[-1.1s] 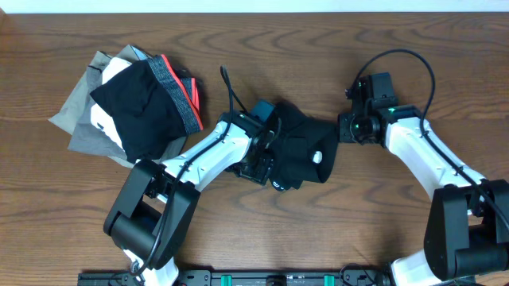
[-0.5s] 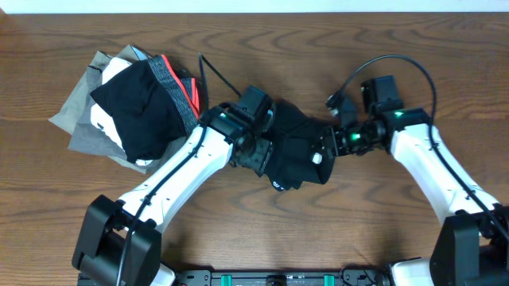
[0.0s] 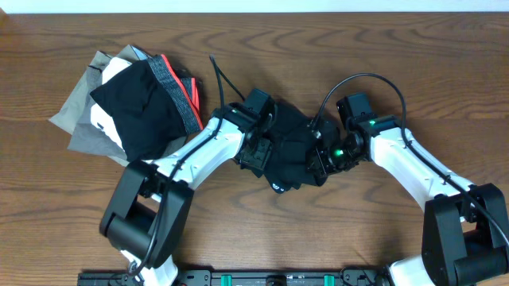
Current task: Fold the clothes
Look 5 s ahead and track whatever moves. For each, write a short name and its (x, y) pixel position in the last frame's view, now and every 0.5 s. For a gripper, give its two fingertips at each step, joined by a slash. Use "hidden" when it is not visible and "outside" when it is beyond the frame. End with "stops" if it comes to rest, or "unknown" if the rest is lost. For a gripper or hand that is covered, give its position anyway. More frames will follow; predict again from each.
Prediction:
black garment with white logo: (293, 147) (290, 150) (289, 151) (289, 152) (293, 155) (277, 131) (207, 80) (140, 93) (133, 94) stops
robot's left gripper: (249, 145)/(272, 155) (257, 160)/(259, 161) (234, 130)/(269, 143) (244, 120)/(274, 125) (271, 140)/(291, 146) (285, 144)/(286, 145) (171, 61)/(174, 61) (89, 109)/(108, 95) (70, 105)/(101, 85) (123, 146)/(175, 153) (110, 164)/(166, 168)
robot's right gripper: (306, 171)/(309, 171) (321, 178)/(321, 178) (325, 169)/(338, 167) (326, 164)/(342, 164) (325, 164)/(341, 164) (328, 161)/(342, 161) (332, 158)/(347, 159) (331, 160)/(346, 160) (330, 152)/(344, 152) (342, 120)/(381, 105) (349, 143)/(390, 127)

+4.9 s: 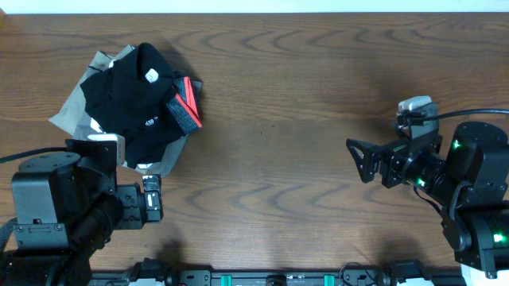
robot's left gripper: (110, 164)/(166, 168) (110, 164)/(166, 167) (110, 164)/(166, 167) (110, 164)/(166, 167) (110, 164)/(166, 167) (110, 164)/(166, 167) (106, 158)/(163, 162) (88, 122)/(152, 128) (98, 144)/(161, 149) (123, 143)/(177, 151) (148, 152)/(192, 160)
robot's right gripper: (349, 141)/(391, 125) (357, 156)/(402, 138) (362, 176)/(408, 160) (355, 164)/(401, 148) (347, 171)/(388, 156) stops

